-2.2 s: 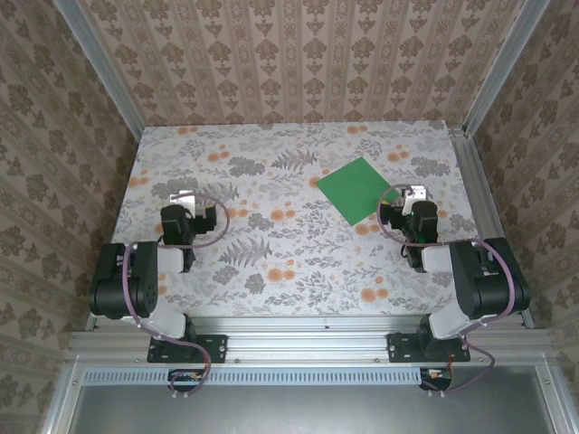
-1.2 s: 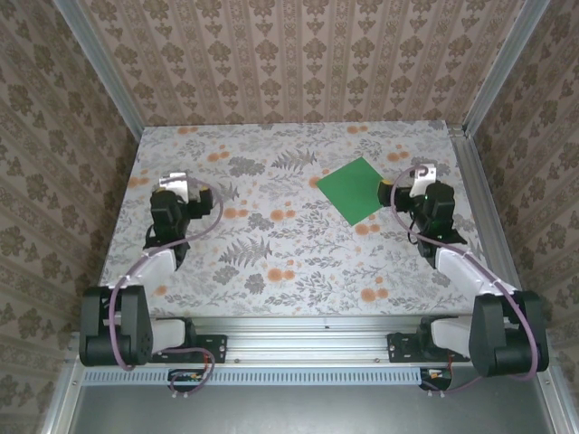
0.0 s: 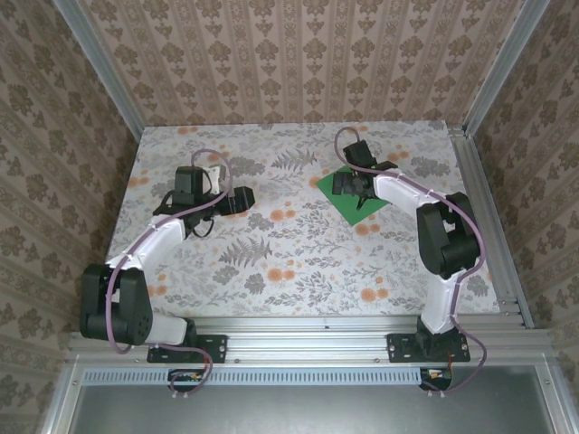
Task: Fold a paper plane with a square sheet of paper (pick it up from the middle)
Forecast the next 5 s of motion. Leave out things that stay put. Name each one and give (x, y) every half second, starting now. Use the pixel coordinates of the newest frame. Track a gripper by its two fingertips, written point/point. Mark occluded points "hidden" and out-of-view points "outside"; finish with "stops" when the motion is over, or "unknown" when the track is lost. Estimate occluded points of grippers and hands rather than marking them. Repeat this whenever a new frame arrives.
green square sheet of paper: (357, 190) (357, 190) (350, 192) (331, 208) (330, 234) (327, 244) stops
robot's left gripper: (226, 201)/(251, 196) (229, 205)/(253, 200) (229, 210)/(253, 205) (225, 216)/(250, 212) (224, 229)/(248, 225) (225, 233)/(248, 229) (233, 236)/(256, 232) stops
robot's right gripper: (341, 187)/(371, 190) (339, 202)/(367, 200) (332, 205)/(360, 202) (314, 222)/(343, 220) (301, 246)/(331, 253) (306, 232)/(338, 240) (309, 238)/(341, 241) (312, 242)/(342, 246) (314, 241)/(341, 244) (314, 240)/(339, 241) (314, 239)/(338, 241)

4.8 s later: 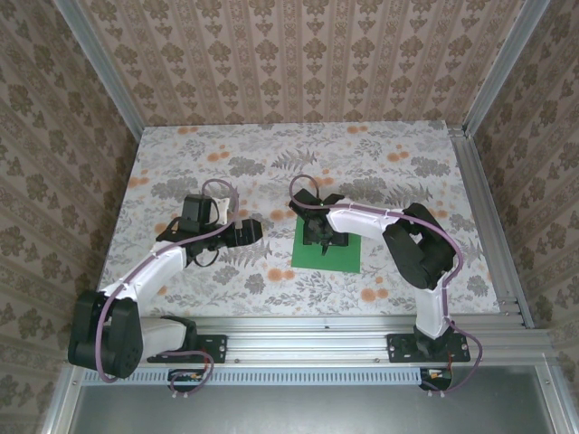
green square sheet of paper: (327, 241) (327, 241) (326, 238) (299, 228) (280, 223) (293, 241) stops
robot's left gripper: (237, 234)/(260, 231) (237, 235)/(261, 231) (238, 238)/(261, 234) (237, 236)/(261, 232) (225, 225)/(249, 221) (247, 230)/(267, 226) (263, 233)/(281, 230) (273, 239)/(284, 237) (280, 247)/(286, 247) stops
robot's right gripper: (315, 238)/(338, 239) (314, 240)/(337, 241) (316, 238)/(332, 239) (317, 234)/(322, 234) (278, 219)/(281, 220) (299, 242)/(303, 244) (301, 246)/(307, 249) (299, 247)/(306, 249) (297, 246)/(306, 249) (297, 243)/(310, 247) (304, 234)/(315, 239)

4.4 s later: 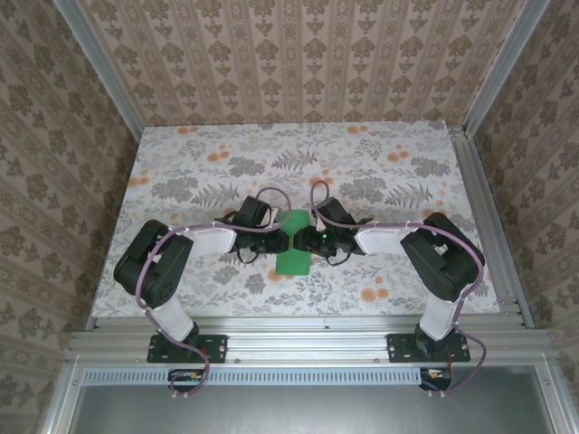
green square sheet of paper: (293, 241) (292, 242) (291, 243) (290, 244) (288, 245) (286, 248) (284, 249) (284, 250) stops
robot's left gripper: (281, 246)/(287, 246) (282, 245)/(287, 245) (281, 247)/(287, 247) (274, 236)/(285, 235) (272, 239)/(284, 238) (269, 245)/(282, 244) (266, 246)/(279, 246) (271, 248)/(276, 247) (271, 247)/(272, 247) (266, 255)/(268, 255) (268, 250)/(271, 250)
robot's right gripper: (295, 245)/(307, 249) (305, 234)/(317, 239) (303, 235)/(309, 237) (301, 234)/(305, 236) (297, 236)/(303, 237) (294, 239)/(300, 240) (293, 240)/(300, 240) (291, 238)/(298, 239) (292, 236)/(302, 238) (291, 229)/(302, 231) (290, 234)/(303, 236)

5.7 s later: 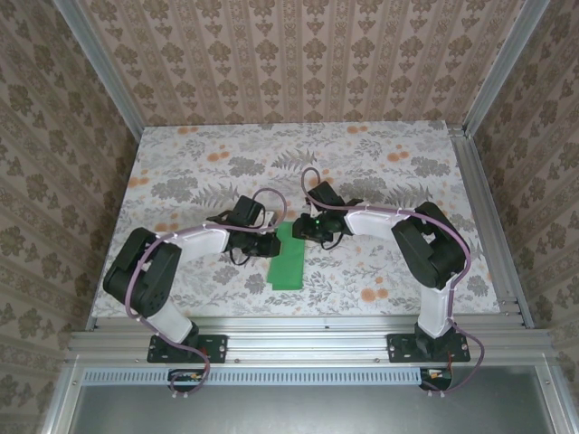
green square sheet of paper: (288, 255) (291, 257) (293, 258) (294, 259) (294, 262) (294, 263) stops
robot's left gripper: (275, 250)/(278, 250) (277, 251)/(282, 251) (272, 244)/(282, 245) (273, 239)/(282, 239) (278, 238)/(287, 237) (281, 235)/(288, 235) (279, 233)/(287, 232) (270, 242)/(279, 241) (262, 247)/(271, 246) (264, 249)/(273, 249) (270, 255)/(279, 255)
robot's right gripper: (295, 235)/(304, 237) (300, 237)/(307, 239) (301, 238)/(307, 239) (301, 239)/(307, 239) (301, 241)/(307, 241) (299, 245)/(306, 244) stops

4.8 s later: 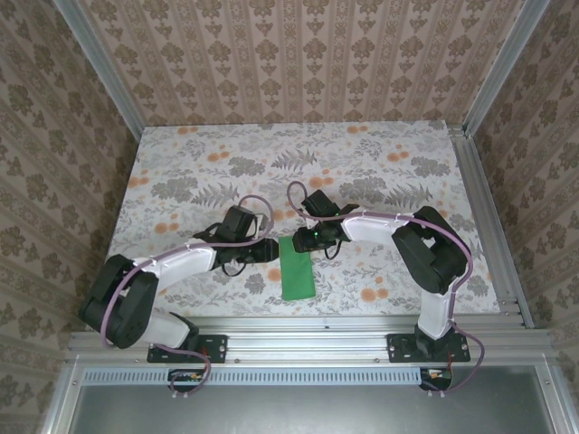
robot's left gripper: (267, 253)/(276, 252) (275, 256)/(284, 256) (282, 253)/(290, 253) (285, 255)/(291, 255) (286, 255)/(292, 255) (290, 253)/(295, 254) (290, 253)/(296, 253) (292, 252)/(298, 252) (291, 252)/(299, 252) (290, 249)/(298, 249) (289, 247)/(297, 248)
robot's right gripper: (297, 247)/(308, 245) (297, 247)/(308, 245) (298, 246)/(308, 244) (298, 246)/(308, 245) (298, 246)/(309, 245) (304, 248)/(316, 247) (310, 254)/(319, 254) stops

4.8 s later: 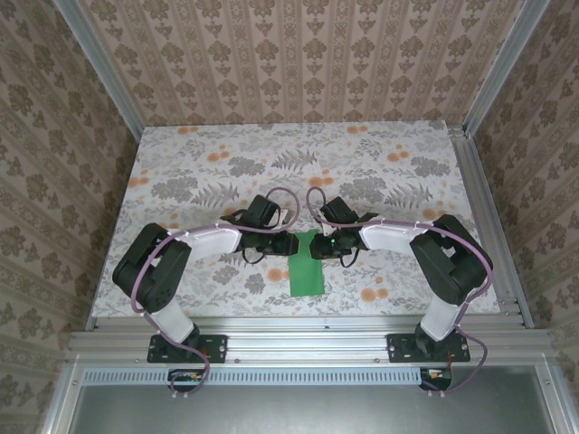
robot's left gripper: (287, 248)/(296, 249) (290, 248)/(298, 248) (291, 249)/(299, 249) (295, 255)/(302, 256) (297, 259)/(304, 260) (297, 261)/(304, 262) (298, 260)/(305, 261) (298, 259)/(305, 260) (299, 258)/(306, 259) stops
robot's right gripper: (313, 255)/(320, 254) (312, 255)/(319, 254) (313, 254)/(320, 254) (313, 254)/(320, 254) (313, 254)/(320, 254) (313, 254)/(320, 254) (312, 254)/(321, 254) (320, 261)/(326, 262) (312, 265)/(316, 266) (317, 270)/(320, 270) (318, 273)/(321, 273)

